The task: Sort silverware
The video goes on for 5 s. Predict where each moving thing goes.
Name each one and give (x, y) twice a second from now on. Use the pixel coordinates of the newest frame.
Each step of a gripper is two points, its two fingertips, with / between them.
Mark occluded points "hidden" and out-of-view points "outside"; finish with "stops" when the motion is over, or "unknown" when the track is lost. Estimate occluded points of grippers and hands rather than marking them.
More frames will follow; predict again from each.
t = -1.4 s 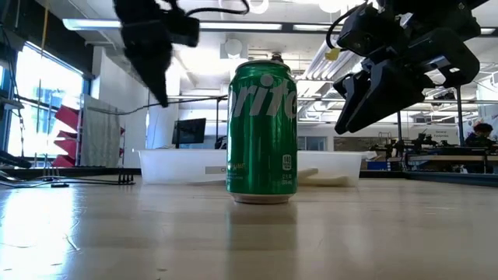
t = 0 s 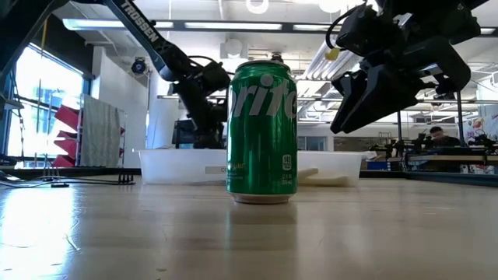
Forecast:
silver fork: (74, 180) (74, 180) (74, 180) (74, 180) (74, 180) (74, 180) (112, 147) (167, 121) (218, 138) hidden hidden
robot's left gripper: (225, 157)/(225, 157) (208, 153)/(207, 158) (161, 112)/(163, 113) (69, 153)/(69, 157) (70, 173)/(68, 177) (69, 185)/(69, 186) (100, 143)/(100, 143) (170, 123)/(170, 123) (237, 147)/(237, 147) (226, 156)/(226, 156) (214, 152)/(213, 154)

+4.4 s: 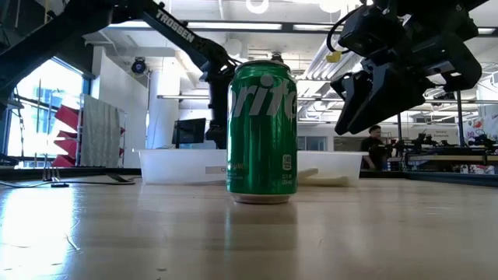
silver fork: (124, 178) (124, 178) (124, 178) (124, 178) (124, 178) (124, 178) (124, 178) (122, 178) (129, 155) (177, 126) (221, 132)
robot's left gripper: (226, 156)/(226, 156) (224, 156)/(223, 158) (172, 121)/(173, 122) (132, 151)/(137, 152) (132, 172)/(142, 173) (117, 175)/(120, 176) (133, 172)/(138, 172) (124, 182)/(132, 183) (114, 171)/(114, 171) (205, 105)/(205, 105) (225, 152)/(225, 152)

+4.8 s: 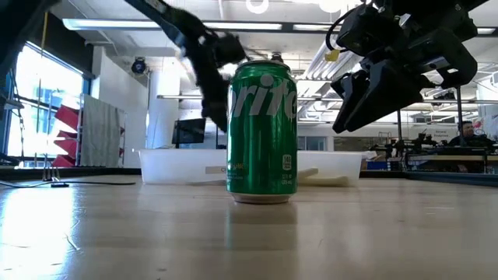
silver fork: (66, 184) (66, 184) (66, 184) (66, 184) (66, 184) (66, 184) (66, 184) (66, 184) (66, 184) (64, 179) (77, 161)
robot's left gripper: (226, 132)/(226, 132) (217, 160)/(217, 160) (203, 140)/(203, 143) (155, 109)/(156, 110) (43, 147)/(39, 149) (53, 156)/(41, 162) (60, 165)/(45, 169) (43, 169)/(35, 172) (96, 176)/(94, 180) (76, 195)/(75, 196) (80, 150)/(80, 150)
robot's right gripper: (347, 130)/(338, 131) (348, 131)/(339, 132) (349, 131)/(339, 132) (354, 136)/(344, 137) (351, 133)/(342, 134) (362, 128)/(351, 130) (361, 123)/(349, 126) (361, 123)/(350, 126) (368, 121)/(356, 125) stops

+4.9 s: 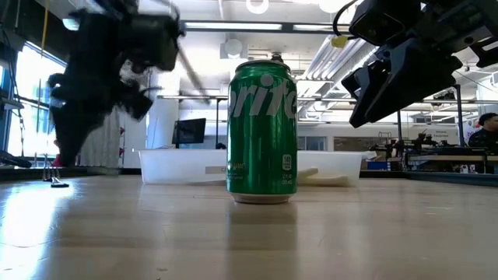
silver fork: (58, 169) (154, 132) (208, 133) hidden hidden hidden hidden hidden hidden hidden hidden
silver fork: (55, 180) (55, 180) (55, 180) (55, 180) (55, 180) (55, 180) (55, 180) (58, 180) (62, 179) (85, 158) (147, 123)
robot's left gripper: (69, 167)/(69, 167) (170, 106)/(170, 106) (224, 123)/(224, 123) (208, 165)/(208, 165) (215, 133)/(214, 134) (191, 102)/(191, 102) (96, 126)/(87, 126) (65, 169)/(45, 170) (62, 182)/(46, 183) (52, 152)/(52, 152) (137, 106)/(137, 106)
robot's right gripper: (368, 121)/(356, 125) (363, 118)/(351, 122) (363, 119)/(351, 122) (365, 122)/(351, 123) (360, 125)/(348, 126) (364, 129)/(352, 130) (371, 127)/(359, 130) (380, 112)/(365, 116) stops

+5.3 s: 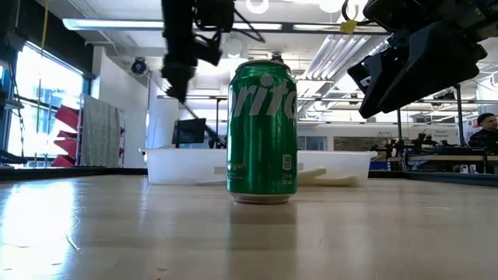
white plastic bin: (258, 167) (258, 167) (258, 167) (258, 167) (265, 167) (272, 167) stops
robot's left gripper: (184, 102)/(184, 102) (215, 135)/(215, 135) (208, 144)/(207, 147) (179, 111)/(179, 113) (152, 153)/(152, 154) (169, 141)/(170, 142) (153, 132)/(154, 133) (117, 81)/(117, 79) outside outside outside
robot's right gripper: (380, 112)/(365, 115) (381, 113)/(366, 117) (382, 117)/(367, 120) (361, 123)/(353, 121) (359, 126)/(356, 124) (348, 169)/(347, 164) (341, 170)/(340, 165) (345, 163)/(344, 158) (343, 137)/(342, 133) stops

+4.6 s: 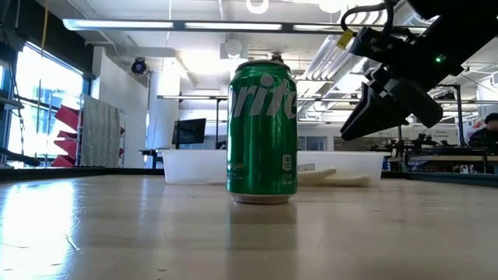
pile of silver spoons: hidden hidden hidden hidden hidden hidden hidden (28, 181) (54, 181) stops
robot's left gripper: outside outside outside outside outside outside outside (14, 174)/(14, 174) (75, 163)/(75, 163) (47, 101)/(47, 102) outside

